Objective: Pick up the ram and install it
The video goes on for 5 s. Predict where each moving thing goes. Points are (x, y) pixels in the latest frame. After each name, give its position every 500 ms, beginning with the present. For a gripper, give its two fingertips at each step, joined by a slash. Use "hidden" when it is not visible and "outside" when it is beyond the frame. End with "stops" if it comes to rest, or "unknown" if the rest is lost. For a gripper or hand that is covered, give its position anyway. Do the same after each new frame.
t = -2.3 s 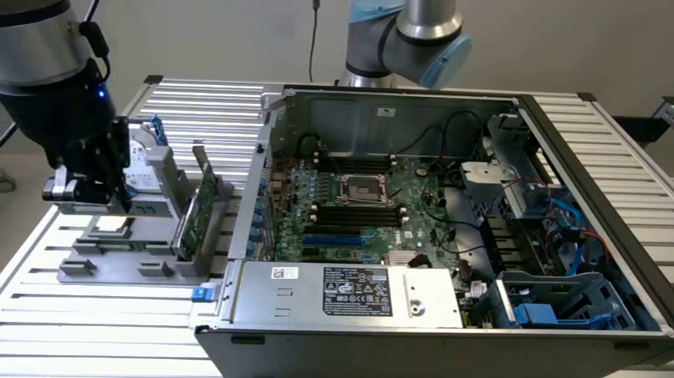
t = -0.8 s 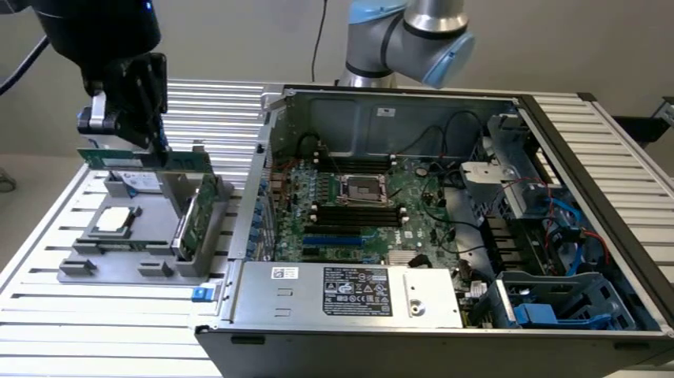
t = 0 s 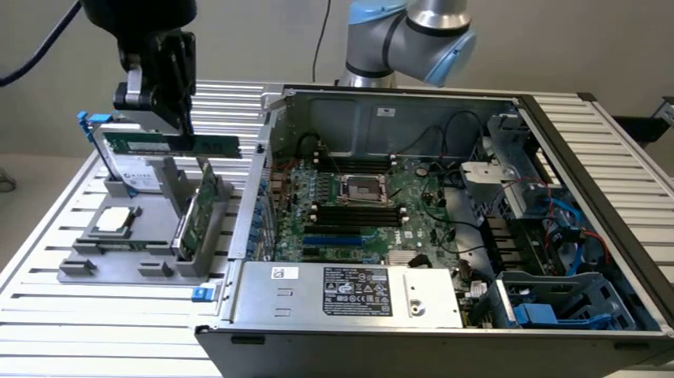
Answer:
green RAM stick: (172, 145) (195, 141) (217, 140) (241, 140) (258, 136) (271, 131) (284, 125) (299, 121) (313, 117) (327, 113) (342, 110)
gripper: (186, 144)/(185, 146) (207, 140)/(207, 142) (230, 139)/(229, 141) (252, 138)/(252, 141) (274, 137)/(273, 139) (284, 130)/(284, 132) (295, 124)/(295, 126) (306, 118)/(306, 120) (319, 114)/(319, 116) (334, 111)/(334, 113) (350, 108)/(350, 110)

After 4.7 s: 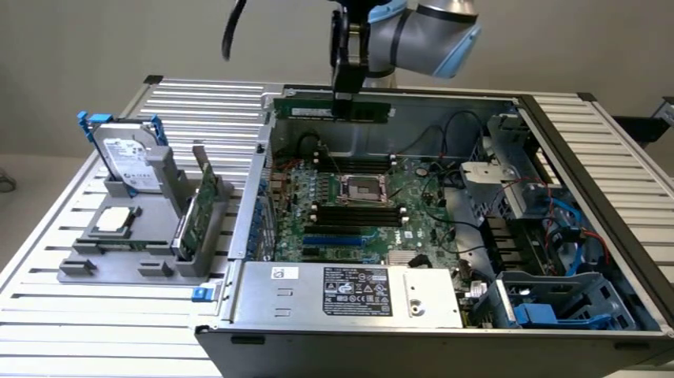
green RAM stick: (333, 111) (349, 109) (362, 108) (373, 107) (372, 108) (371, 110) (371, 111) (371, 112) (371, 112) (371, 112) (371, 121)
gripper: (340, 110)/(340, 112) (356, 107)/(356, 109) (372, 105)/(372, 107) (380, 105)/(380, 107) (379, 107)/(379, 108) (377, 109)/(378, 111) (377, 110)/(378, 111) (377, 110)/(378, 111) (377, 110)/(378, 111) (377, 110)/(378, 112) (378, 119)/(378, 120)

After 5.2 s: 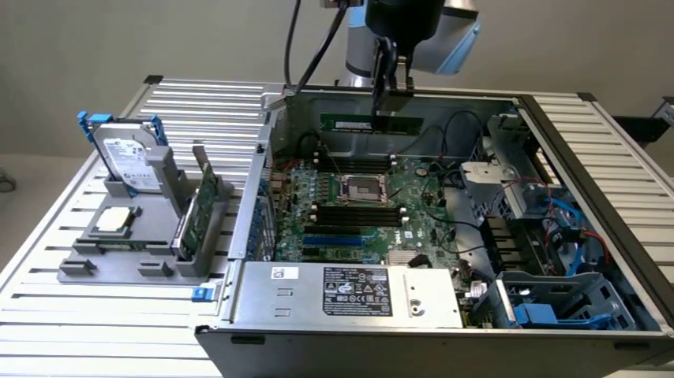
green RAM stick: (371, 125) (370, 133) (370, 140) (369, 145) (368, 150) (367, 155) (366, 160) (365, 165) (364, 169) (364, 174) (363, 178)
gripper: (378, 122)/(378, 124) (377, 131)/(378, 133) (376, 137)/(377, 139) (375, 142)/(376, 144) (375, 148)/(375, 149) (374, 153)/(374, 154) (373, 157)/(373, 159) (372, 162)/(372, 164) (371, 167)/(371, 169) (370, 172)/(371, 173) (370, 176)/(370, 178)

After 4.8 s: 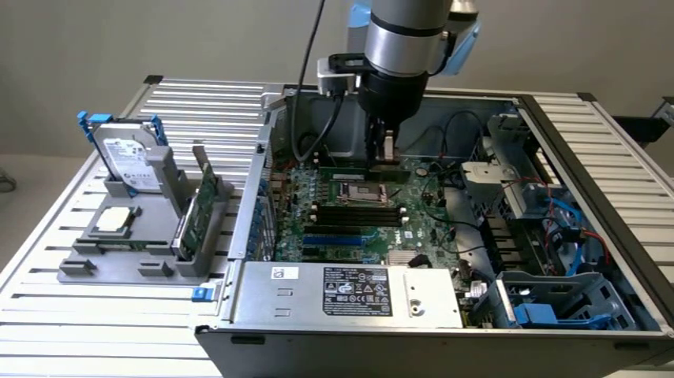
green RAM stick: (363, 176) (363, 181) (362, 186) (362, 191) (361, 195) (361, 201) (360, 206) (359, 209) stops
gripper: (370, 174)/(370, 176) (369, 179)/(370, 181) (369, 184)/(369, 186) (368, 189)/(368, 191) (367, 194)/(368, 196) (367, 199)/(367, 201) (366, 204)/(366, 206) (366, 206)/(366, 208) stops

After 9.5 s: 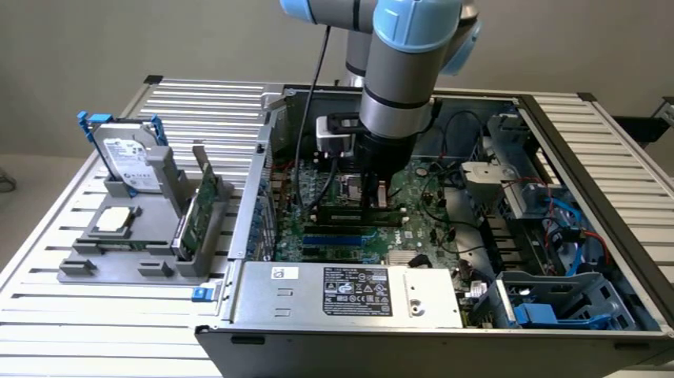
gripper: (365, 208)/(366, 218) (365, 198)/(368, 213) (365, 196)/(368, 211) (365, 196)/(368, 211) (365, 196)/(368, 211) (366, 197)/(368, 210) (366, 203)/(366, 204) (356, 204)/(356, 205) stops

